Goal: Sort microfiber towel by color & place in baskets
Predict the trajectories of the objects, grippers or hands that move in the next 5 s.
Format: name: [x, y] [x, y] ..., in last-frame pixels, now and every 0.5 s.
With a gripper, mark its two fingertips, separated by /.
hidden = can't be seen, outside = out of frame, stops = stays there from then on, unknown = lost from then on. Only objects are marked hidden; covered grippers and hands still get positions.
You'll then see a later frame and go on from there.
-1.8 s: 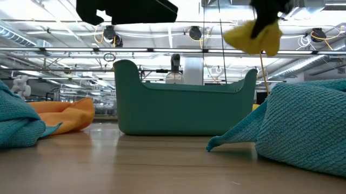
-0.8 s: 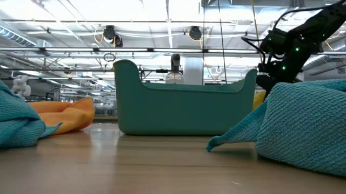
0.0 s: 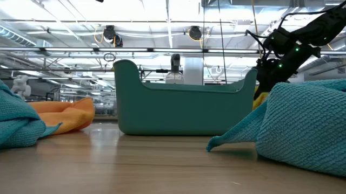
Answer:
robot's right gripper: [254, 99]/[255, 99] [263, 109]/[263, 109] [263, 107]/[269, 107] [263, 102]/[272, 101] [262, 99]/[271, 99] [261, 89]/[272, 89] [265, 92]/[266, 92] [265, 80]/[272, 82] [270, 88]/[280, 89] [267, 95]/[267, 95] [273, 102]/[273, 102]

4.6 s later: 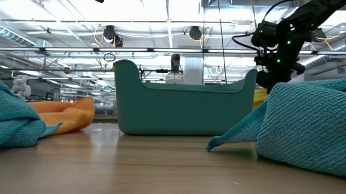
yellow microfiber towel: [265, 101] [264, 102] [264, 103] [264, 104] [263, 107] hidden [262, 108] stops
robot's left gripper: outside outside outside outside outside outside outside outside outside [119, 5]/outside [91, 37]/[66, 18]
robot's right gripper: [268, 94]/[269, 93] [273, 106]/[273, 106] [271, 105]/[273, 104] [259, 88]/[269, 88] [257, 99]/[257, 99] [257, 119]/[258, 119] [258, 102]/[258, 102] [271, 103]/[271, 103] [273, 105]/[273, 105] [253, 63]/[253, 63] [242, 25]/[242, 25]

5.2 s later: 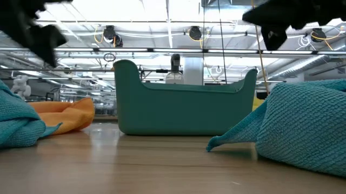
orange microfiber towel: [57, 116] [56, 116] [56, 117] [54, 106] [51, 80] [45, 57] [38, 36] [31, 15] [43, 23] [79, 41] [83, 43]
robot's left gripper: [51, 68]/[21, 49] [51, 82]/[42, 86] [38, 122]/[28, 128] [48, 124]/[47, 124] [66, 74]/[65, 74] [68, 15]/[67, 15] outside outside outside outside outside
robot's right gripper: [241, 17]/[241, 17] [233, 4]/[233, 4] [233, 9]/[233, 9] [224, 4]/[224, 4] outside outside outside outside outside [96, 8]/[98, 9] outside

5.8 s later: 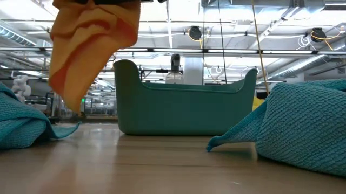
orange microfiber towel: [89, 44] [84, 47] [86, 40] [102, 29] [107, 12] [116, 12] [120, 12] [117, 11] [109, 14] [110, 14] [113, 14]
robot's left gripper: [97, 5]/[87, 3] [87, 6]/[84, 5] [97, 2]/[95, 1] outside outside outside outside outside outside outside outside
robot's right gripper: outside outside outside [151, 28]/[156, 30] outside [137, 12]/[138, 12] [136, 23]/[147, 27] outside outside outside outside

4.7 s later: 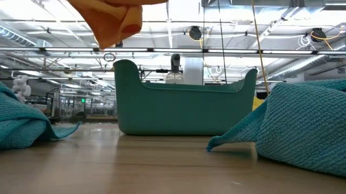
orange microfiber towel: [112, 13] [114, 14] [111, 10] [102, 9] [104, 10] [115, 10] [128, 11] [142, 15] [156, 18] [163, 58] [164, 75]
robot's left gripper: outside outside outside outside outside outside outside outside outside [154, 63]/[154, 63] [155, 68]/[155, 68]
robot's right gripper: outside outside outside outside outside outside outside outside outside/[184, 4] [208, 10]/[213, 14] [207, 9]/[212, 13]

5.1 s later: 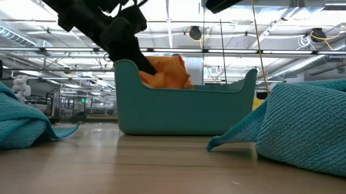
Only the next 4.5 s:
orange microfiber towel: [164, 77] [163, 85] hidden hidden hidden hidden hidden hidden hidden hidden
robot's left gripper: [154, 74]/[154, 74] [154, 83]/[154, 80] [156, 75]/[156, 69] [146, 21]/outside [135, 8]/outside [138, 7]/outside [138, 7]/outside outside outside outside
robot's right gripper: [207, 9]/[211, 13] [207, 9]/[212, 13] [209, 9]/[212, 13] outside/[331, 21] outside outside outside outside outside outside

